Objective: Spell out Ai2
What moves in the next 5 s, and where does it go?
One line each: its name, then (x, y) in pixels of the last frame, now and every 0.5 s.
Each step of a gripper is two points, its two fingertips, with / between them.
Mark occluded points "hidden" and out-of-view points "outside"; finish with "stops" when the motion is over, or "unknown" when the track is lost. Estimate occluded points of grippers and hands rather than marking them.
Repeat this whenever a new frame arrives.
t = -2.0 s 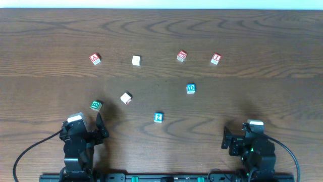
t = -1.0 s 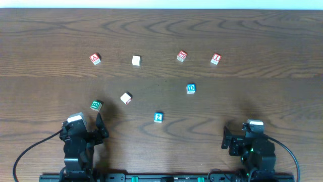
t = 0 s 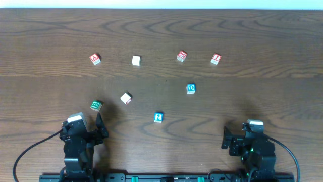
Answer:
right gripper: (225, 126)/(252, 129) (225, 126)/(252, 129) (225, 126)/(252, 129) (228, 118)/(257, 121) (233, 105)/(263, 108) (230, 99)/(260, 103) (225, 86)/(254, 90) (219, 69)/(248, 72) (215, 38)/(243, 42) (211, 29)/(237, 36) (207, 41)/(231, 54)

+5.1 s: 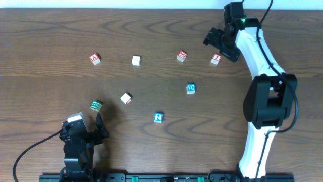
red letter I block: (216, 59) (216, 59) (216, 59) (216, 58) (215, 58) (213, 53) (188, 59) (163, 66) (164, 78) stops
right gripper: (206, 43)/(230, 58) (204, 52)/(226, 65) (208, 54)/(223, 63) (209, 55)/(222, 61) (210, 56)/(220, 60) (209, 51)/(218, 54) (184, 59)/(193, 60) (158, 66)/(168, 65) (160, 78)/(169, 77) stops

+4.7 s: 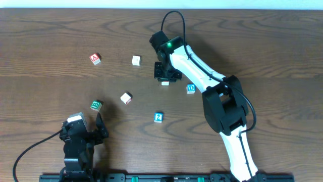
right gripper: (161, 80)/(170, 80) (163, 78)/(172, 78) (163, 78)/(172, 78) (161, 79)/(170, 79) (161, 79)/(170, 79) (161, 79)/(170, 79) (160, 80)/(172, 80) (159, 75)/(172, 75) (162, 64)/(175, 64) (164, 57)/(177, 57) (158, 65)/(171, 64)

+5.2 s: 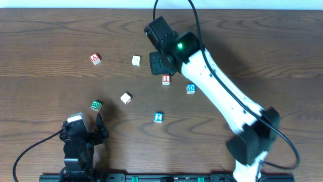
right gripper: (155, 69)/(169, 67) (153, 91)/(167, 90) (151, 114)/(166, 113) (150, 117)/(164, 117) (151, 116)/(165, 116) (151, 117)/(165, 118) (153, 118)/(164, 118) (157, 112)/(166, 113) (163, 104)/(172, 104) (168, 95)/(177, 96) (170, 85)/(179, 86)

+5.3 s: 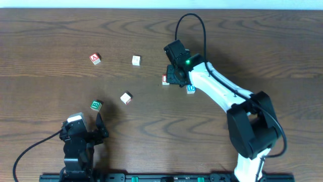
right gripper: (172, 79)/(181, 80) (171, 79)/(180, 80) (171, 80)/(179, 81) (171, 80)/(179, 81) (170, 79)/(180, 80) (171, 77)/(182, 79) (175, 74)/(186, 76) (178, 74)/(189, 76) (178, 77)/(189, 79) (177, 78)/(188, 79) (178, 75)/(190, 76)

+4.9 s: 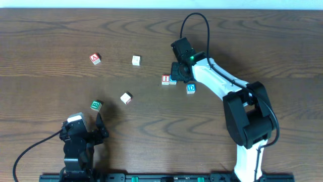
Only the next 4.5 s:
left gripper: (71, 119)/(98, 112) (71, 119)/(98, 112) (71, 119)/(98, 112) (71, 119)/(98, 112) (69, 118)/(97, 110) (68, 115)/(96, 107) (68, 107)/(97, 100) (68, 88)/(97, 84) (69, 65)/(99, 61) (74, 51)/(101, 43)
right gripper: (176, 78)/(187, 79) (190, 63)/(201, 64) (218, 95)/(231, 96) (216, 111)/(239, 114) (213, 113)/(240, 117) stops

